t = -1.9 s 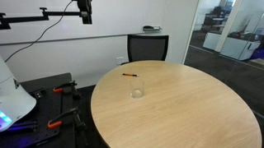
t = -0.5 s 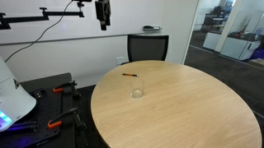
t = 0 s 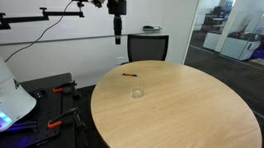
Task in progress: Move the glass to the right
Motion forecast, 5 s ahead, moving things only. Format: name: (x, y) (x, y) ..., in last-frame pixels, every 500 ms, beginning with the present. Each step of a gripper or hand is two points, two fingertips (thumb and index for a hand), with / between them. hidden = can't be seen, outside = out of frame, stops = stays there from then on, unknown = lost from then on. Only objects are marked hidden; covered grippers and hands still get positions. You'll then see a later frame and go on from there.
clear drinking glass: (137, 89) (137, 89) (137, 89) (137, 89) (137, 89) (137, 89) (137, 89) (137, 89) (139, 89) (141, 89) (143, 89)
passerby's hand: outside outside outside outside outside outside (225, 13)/(226, 16) (257, 14)/(257, 18) outside outside outside
gripper: (119, 44)/(118, 41) (137, 58)/(131, 54) (138, 73)/(130, 67) (139, 74)/(131, 68) (141, 79)/(133, 73) (146, 86)/(136, 79) (148, 90)/(139, 83) (149, 93)/(140, 86) (148, 95)/(142, 90) (146, 92)/(145, 92) (147, 92)/(146, 91)

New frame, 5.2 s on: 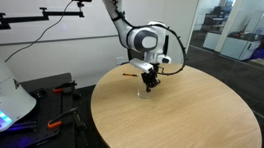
clear drinking glass: (144, 89) (153, 92) (163, 95) (169, 96) (174, 97) (177, 98) stops
gripper: (149, 92)/(148, 91) (158, 95)/(157, 94) (168, 98)/(167, 97) (173, 101)/(173, 100) (179, 102)/(178, 101) (184, 103)/(183, 102) (188, 102)/(184, 98) (187, 102)/(181, 96) (188, 98)/(181, 90) (179, 88)/(168, 78) (153, 78)/(144, 70)

